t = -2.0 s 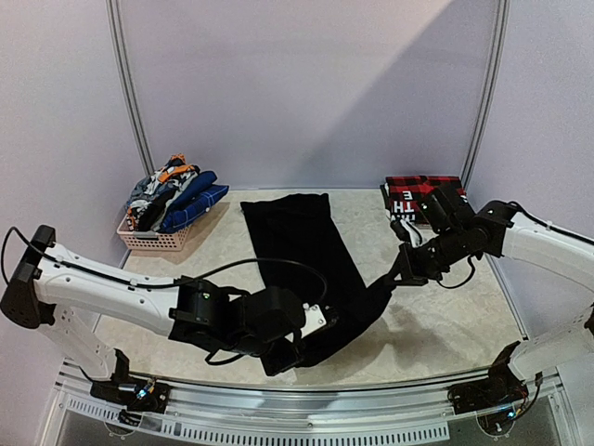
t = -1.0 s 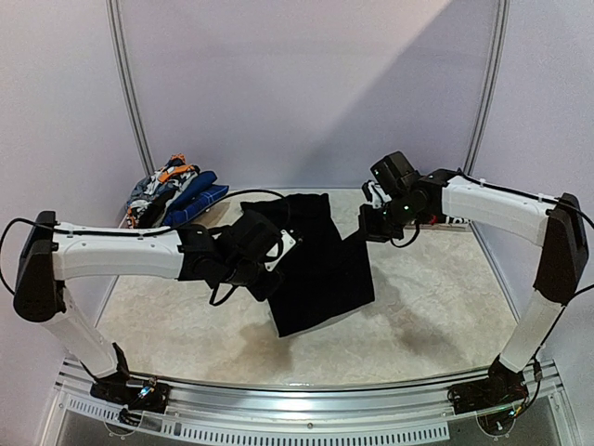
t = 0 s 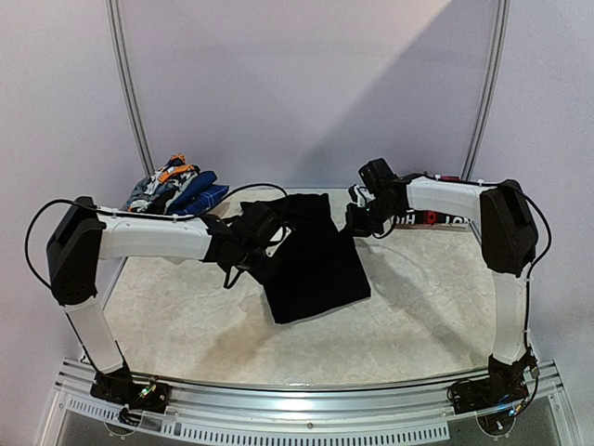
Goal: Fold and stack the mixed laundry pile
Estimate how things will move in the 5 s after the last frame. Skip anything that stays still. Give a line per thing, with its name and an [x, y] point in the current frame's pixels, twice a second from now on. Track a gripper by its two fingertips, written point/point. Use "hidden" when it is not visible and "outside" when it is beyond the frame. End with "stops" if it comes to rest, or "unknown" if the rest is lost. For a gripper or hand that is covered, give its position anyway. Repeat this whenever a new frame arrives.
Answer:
robot's left gripper: [269, 264]/[269, 264] [267, 268]/[267, 268] [260, 263]/[260, 263] [245, 246]/[265, 255] [261, 245]/[278, 254] [284, 270]/[297, 279] [284, 269]/[296, 277] [275, 260]/[287, 267] [262, 242]/[277, 249] [273, 253]/[287, 261] [289, 274]/[300, 282]
robot's right gripper: [345, 233]/[345, 234] [339, 234]/[343, 235] [332, 216]/[350, 221] [347, 244]/[364, 248] [334, 247]/[349, 249] [332, 265]/[344, 266] [337, 275]/[349, 276] [340, 279]/[352, 280] [340, 278]/[352, 279] [322, 243]/[333, 245] [323, 251]/[332, 254]

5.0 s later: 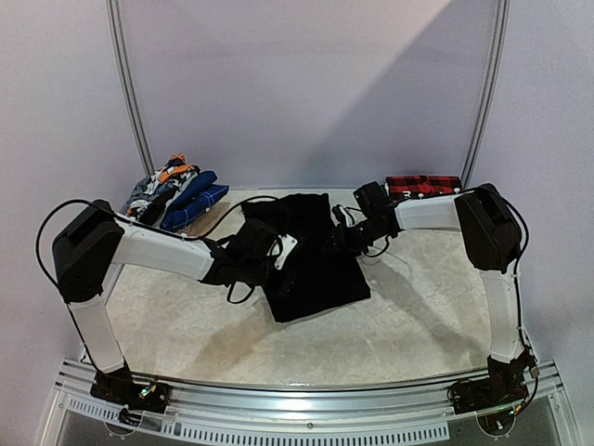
robot's left gripper: [290, 276]/[300, 284] [288, 299]/[297, 307] [287, 307]/[295, 315] [282, 311]/[291, 319] [276, 306]/[286, 316] [268, 302]/[280, 320] [265, 308]/[277, 330] [266, 314]/[276, 335] [268, 317]/[277, 337] [273, 317]/[281, 335] [280, 313]/[286, 328]
robot's right gripper: [323, 251]/[332, 253] [323, 248]/[332, 251] [323, 246]/[332, 248] [331, 248]/[341, 251] [353, 263]/[368, 267] [365, 282]/[389, 288] [364, 283]/[387, 292] [362, 286]/[382, 295] [359, 286]/[372, 293] [359, 292]/[365, 295] [361, 295]/[363, 296]

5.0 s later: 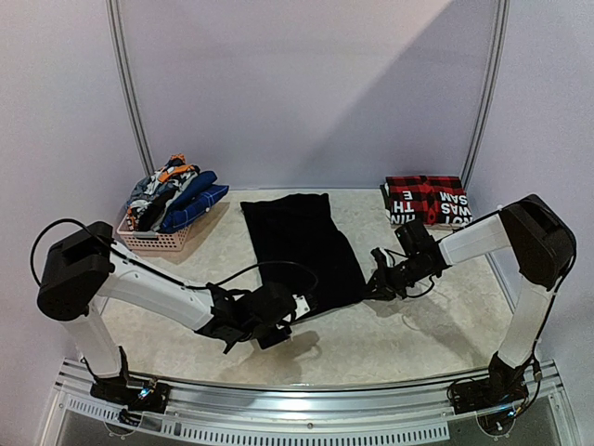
black garment with blue motif: [304, 257] [304, 257] [304, 259] [309, 271] [314, 282] [320, 283] [325, 282] [325, 272] [323, 269] [321, 272] [319, 274]
robot's left gripper: [280, 313]/[286, 327] [285, 316]/[285, 316] [285, 323]/[285, 323] [295, 337]/[295, 338] [314, 354]/[314, 355] [323, 352]/[324, 353] [304, 300]/[305, 301] [283, 263]/[283, 264] [274, 254]/[274, 254] [269, 256]/[269, 257] [266, 259]/[266, 260]
robot's right gripper: [362, 295]/[363, 296] [361, 295]/[363, 296] [365, 293]/[366, 294] [378, 298]/[379, 299] [393, 297]/[394, 298] [410, 290]/[411, 291] [399, 251]/[400, 252] [373, 220]/[374, 221] [358, 218]/[359, 218] [349, 224]/[350, 224] [344, 232]/[345, 232]

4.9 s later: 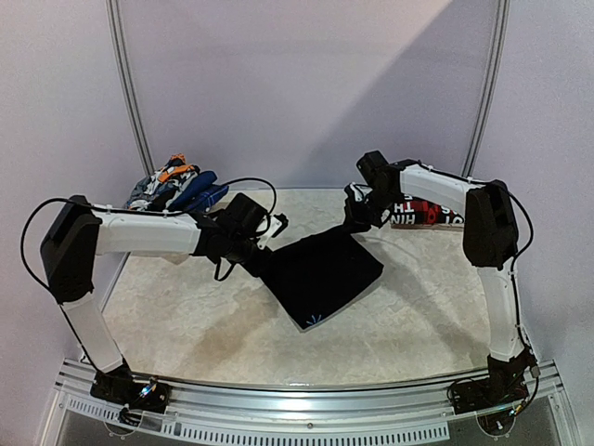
black garment with blue motif: [319, 274] [317, 271] [311, 270] stops
robot's left gripper: [266, 259]/[267, 260] [263, 258]/[264, 259] [258, 258]/[259, 258] [243, 245]/[256, 250] [262, 227]/[276, 233] [277, 244]/[287, 250] [277, 248]/[285, 253] [270, 244]/[278, 248] [267, 249]/[275, 253] stops
robot's right gripper: [344, 232]/[346, 232] [340, 230]/[343, 230] [342, 213]/[357, 218] [364, 213]/[380, 218] [356, 241]/[369, 245] [343, 250]/[353, 253] [340, 257]/[347, 259] [343, 271]/[350, 272] [346, 274]/[353, 276] [352, 264]/[359, 267] [356, 271]/[362, 274]

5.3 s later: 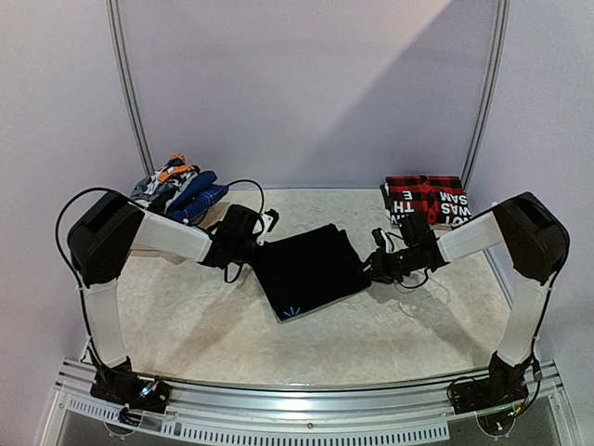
black garment with blue motif: [309, 270] [305, 278] [310, 282] [310, 282] [310, 282] [310, 282] [310, 282] [310, 282] [308, 281] [305, 278] [304, 276]
robot's left gripper: [267, 250]/[274, 254] [266, 242]/[273, 245] [261, 233]/[271, 238] [277, 226]/[294, 243] [313, 268]/[326, 296] [323, 295]/[330, 324] [344, 305]/[348, 332] [355, 311]/[357, 328] [355, 316]/[355, 316] [341, 303]/[341, 303] [339, 298]/[339, 298]
robot's right gripper: [358, 275]/[364, 278] [348, 304]/[355, 306] [356, 296]/[369, 298] [380, 269]/[398, 273] [397, 260]/[423, 270] [397, 260]/[423, 271] [395, 263]/[421, 274] [394, 263]/[420, 275] [388, 268]/[413, 280] [374, 266]/[395, 283] [350, 265]/[368, 285]

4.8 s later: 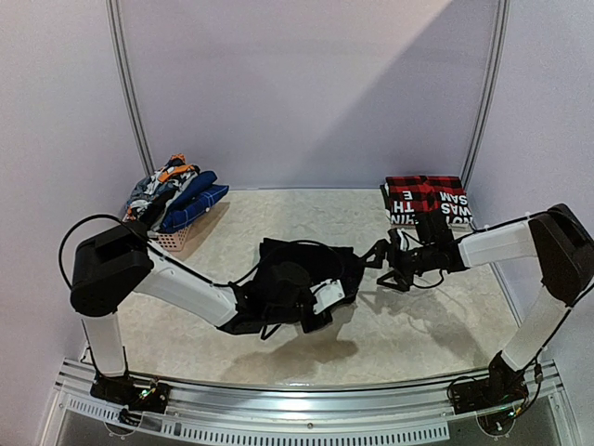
black garment with blue motif: [304, 277] [304, 276] [304, 277] [304, 280] [311, 279] [323, 274] [335, 266] [348, 251] [368, 226] [382, 207] [396, 189]
robot's left gripper: [340, 301]/[340, 301] [339, 296]/[339, 296] [340, 301]/[340, 301] [339, 308]/[341, 320] [329, 305]/[336, 344] [314, 303]/[325, 342] [300, 299]/[316, 336] [289, 297]/[308, 332] stops
robot's right gripper: [358, 263]/[378, 282] [343, 263]/[359, 283] [340, 266]/[346, 276] [343, 268]/[344, 270] [347, 265]/[348, 266] [357, 255]/[358, 255] [364, 244]/[366, 244] [373, 224]/[375, 224] [385, 194]/[387, 194] [396, 175]/[399, 175] [412, 153]/[414, 153]

